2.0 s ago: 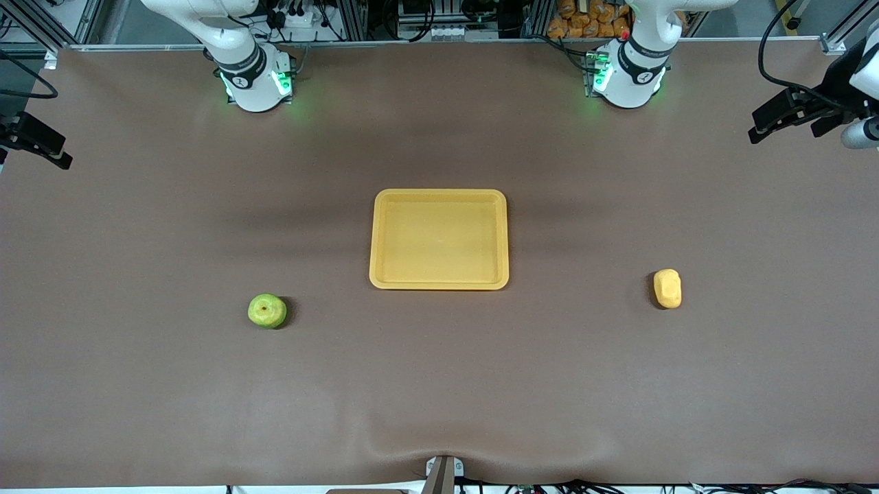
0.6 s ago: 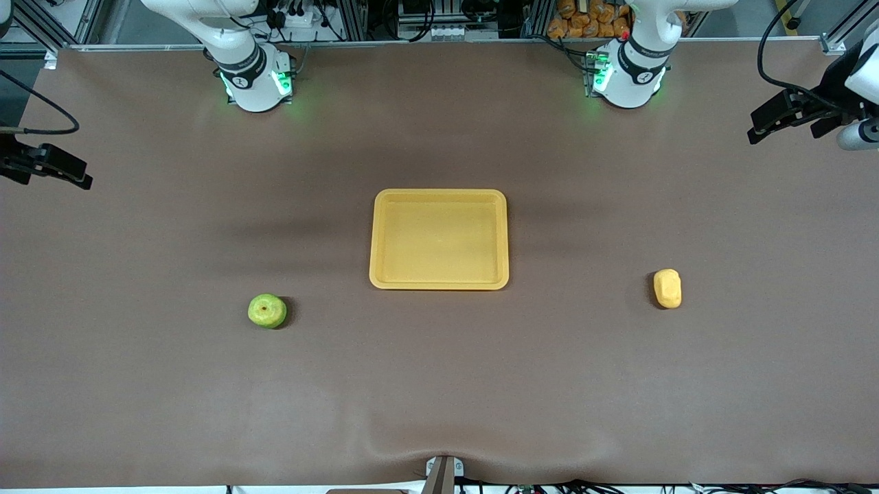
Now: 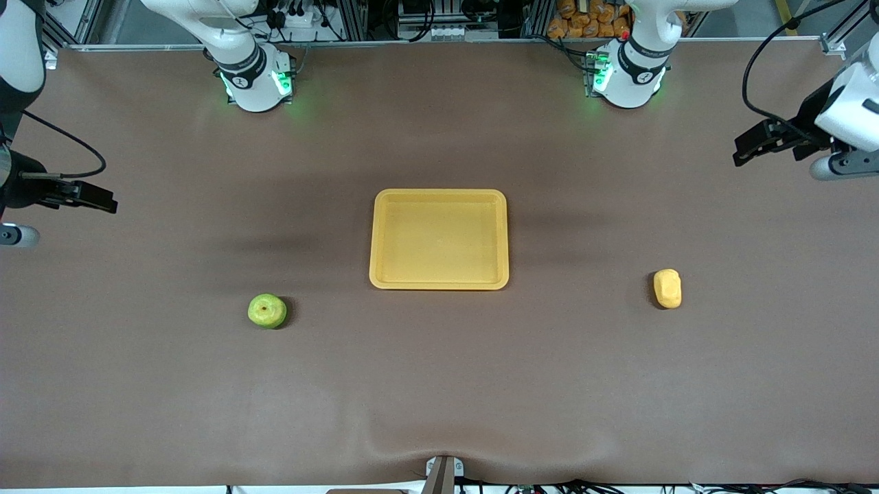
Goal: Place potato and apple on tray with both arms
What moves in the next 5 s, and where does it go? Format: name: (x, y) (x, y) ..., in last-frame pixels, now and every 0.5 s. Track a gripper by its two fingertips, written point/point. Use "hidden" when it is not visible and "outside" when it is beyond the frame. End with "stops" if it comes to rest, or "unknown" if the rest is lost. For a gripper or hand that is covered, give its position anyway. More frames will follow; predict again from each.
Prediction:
robot's left gripper: (742, 167)/(799, 160) (724, 193)/(778, 188) (701, 222)/(750, 218) (689, 243)/(735, 239) (675, 264)/(716, 260) (674, 280)/(713, 277) (669, 289)/(707, 284) (667, 292)/(703, 286) (663, 297)/(693, 292) (662, 297)/(685, 293) (654, 297)/(673, 294)
robot's right gripper: (62, 205)/(114, 209) (83, 225)/(133, 228) (116, 258)/(162, 259) (151, 278)/(192, 280) (187, 286)/(225, 291) (207, 297)/(243, 303) (227, 305)/(261, 312) (243, 309)/(276, 317) (252, 309)/(284, 317) (260, 309)/(289, 317) (253, 306)/(283, 313)

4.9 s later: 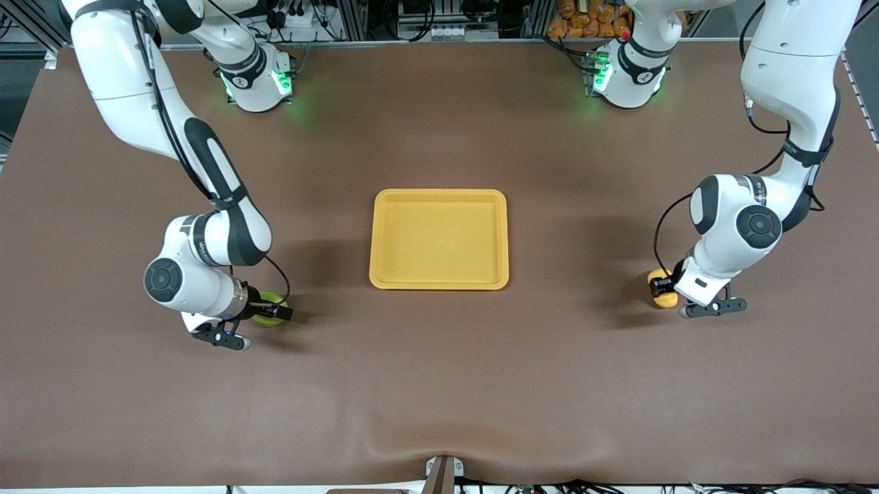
green apple: (269, 309) (236, 299) (230, 287) (239, 277) (268, 265) (299, 252) (317, 237) (332, 230) (348, 226) (368, 227) (385, 232)
yellow potato: (663, 288) (633, 288) (609, 283) (579, 273) (548, 261) (522, 253) (499, 243) (488, 240) stops
robot's left gripper: (660, 297)/(678, 294) (629, 295)/(648, 295) (604, 290)/(623, 290) (576, 277)/(595, 278) (544, 264)/(563, 266) (518, 257)/(538, 261) (495, 250)/(514, 253) (482, 245)/(500, 246) (480, 249)/(499, 250) (481, 252)/(501, 252) (474, 254)/(509, 255)
robot's right gripper: (258, 308)/(287, 315) (226, 298)/(257, 304) (213, 284)/(247, 289) (230, 275)/(264, 281) (256, 265)/(290, 271) (285, 251)/(319, 258) (303, 233)/(337, 240) (313, 224)/(347, 232) (334, 223)/(367, 232) (355, 223)/(386, 233) (374, 230)/(403, 241)

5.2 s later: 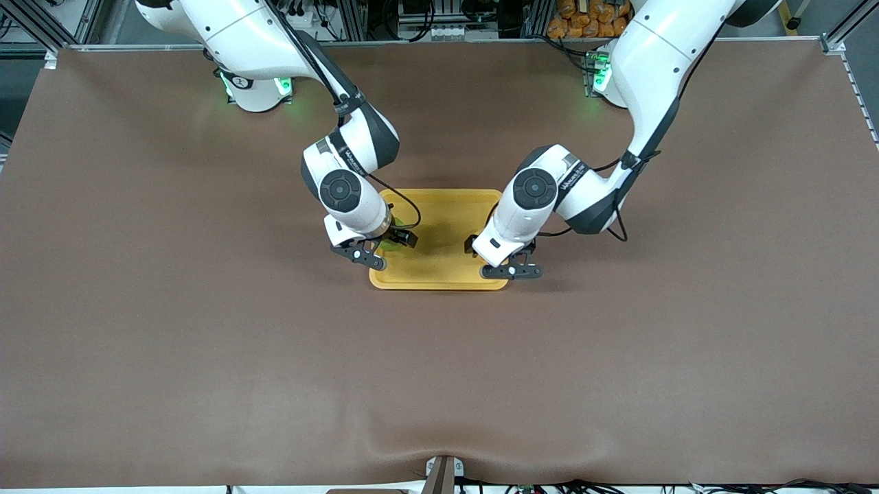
robot's left gripper: (478, 257)/(514, 257) (522, 267)/(563, 264) (599, 267)/(646, 268) (635, 268)/(684, 270) (657, 269)/(708, 269) (686, 266)/(739, 263) (728, 243)/(786, 236) (755, 201)/(819, 194) (768, 175)/(834, 167) (756, 158)/(819, 152) (753, 149)/(816, 143)
robot's right gripper: (378, 231)/(407, 242) (378, 229)/(405, 244) (385, 228)/(410, 244) (384, 229)/(412, 247) (384, 225)/(413, 245) (371, 230)/(401, 252) (344, 231)/(376, 257) (304, 236)/(334, 268) (279, 238)/(311, 270) (222, 237)/(256, 269) (156, 225)/(202, 244)

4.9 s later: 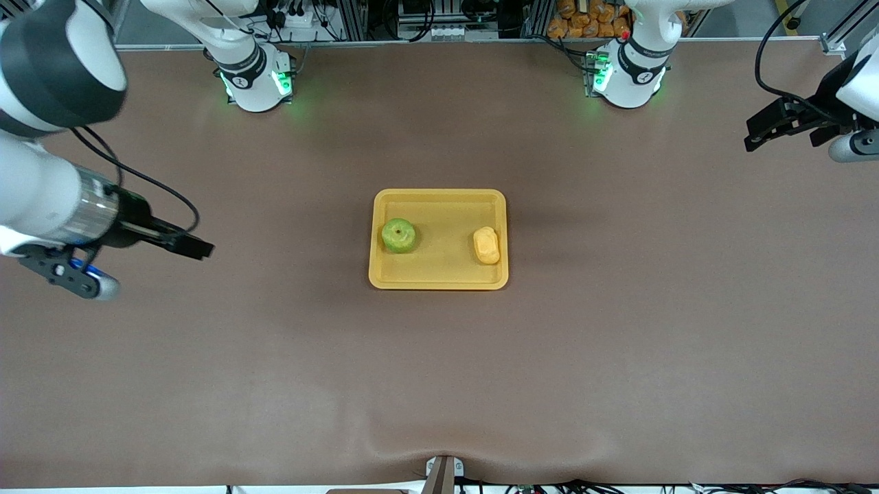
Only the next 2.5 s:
robot's left gripper: (754, 151)/(816, 145) (753, 143)/(816, 137) (747, 130)/(811, 125) stops
robot's right gripper: (169, 229)/(212, 250) (92, 196)/(144, 211) (48, 176)/(105, 184) (29, 173)/(89, 172) (23, 174)/(86, 166) (20, 171)/(82, 166)

